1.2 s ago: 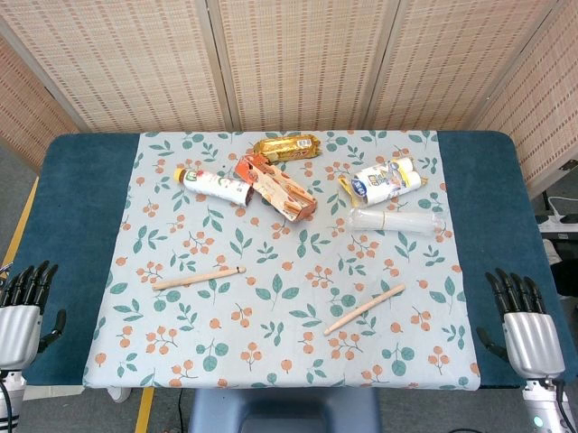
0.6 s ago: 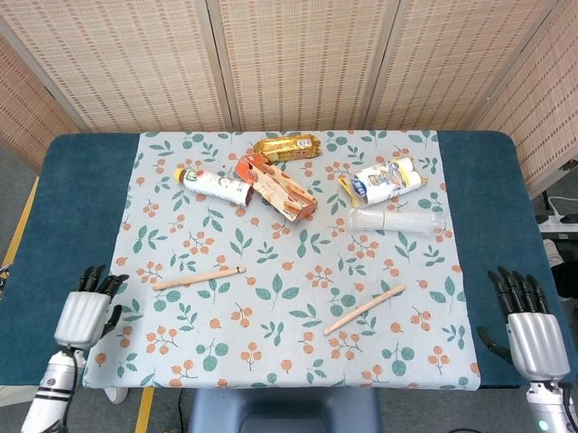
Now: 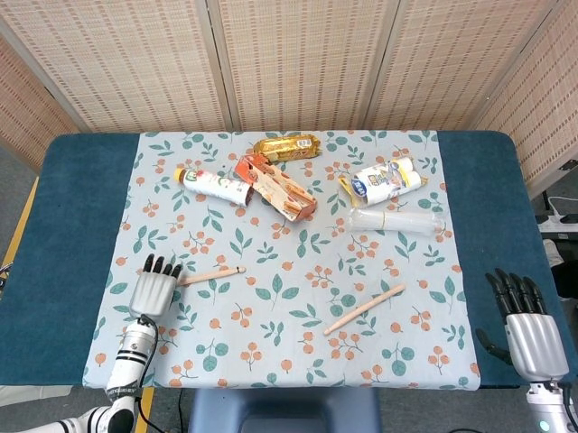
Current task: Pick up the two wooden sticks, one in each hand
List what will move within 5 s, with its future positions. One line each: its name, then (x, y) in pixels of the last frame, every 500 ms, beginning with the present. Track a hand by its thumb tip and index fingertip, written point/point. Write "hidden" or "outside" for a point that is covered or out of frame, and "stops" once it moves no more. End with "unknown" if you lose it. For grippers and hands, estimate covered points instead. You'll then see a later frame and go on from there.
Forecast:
wooden drumstick: (199, 278) (199, 277) (200, 273) (202, 270) (203, 275) (197, 280) (197, 281) (195, 280) (190, 275) (185, 262) (202, 248)
wooden drumstick: (365, 309) (365, 309) (365, 309) (365, 309) (365, 309) (365, 309) (367, 313) (369, 316) (373, 309) (373, 288) (339, 271)
left robot hand: (174, 290)/(180, 265) (177, 289)/(181, 267) (179, 287)/(182, 269) (180, 287)/(184, 271) (177, 291)/(183, 275) (173, 294)/(178, 279) (174, 295)/(178, 281) (171, 295)/(176, 280) (165, 290)/(170, 275) (161, 279)/(166, 264) (176, 268)/(182, 252)
right robot hand: (478, 329)/(487, 274) (479, 329)/(489, 274) (478, 329)/(487, 274) (454, 326)/(452, 273) (416, 319)/(397, 275) (391, 315)/(370, 288) (384, 312)/(369, 291) (383, 310)/(372, 292) (388, 307)/(381, 290) (386, 293)/(385, 279) (347, 278)/(348, 268)

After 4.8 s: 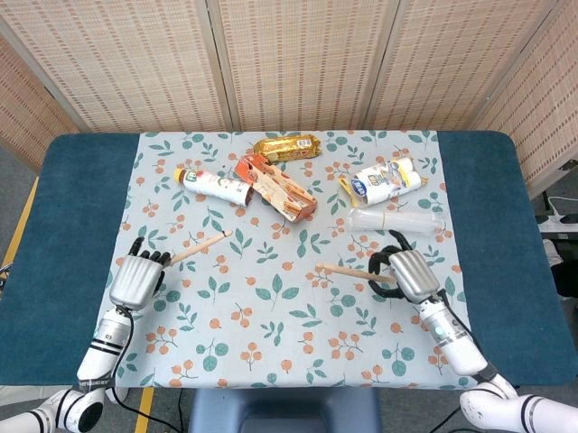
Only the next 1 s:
wooden drumstick: (188, 253) (222, 240) (239, 247)
wooden drumstick: (364, 275) (303, 265) (290, 252)
left robot hand: (163, 272)/(169, 256) (195, 262)/(201, 244) (210, 268)/(216, 251)
right robot hand: (371, 281)/(372, 272) (310, 273)/(312, 262) (300, 262)/(302, 251)

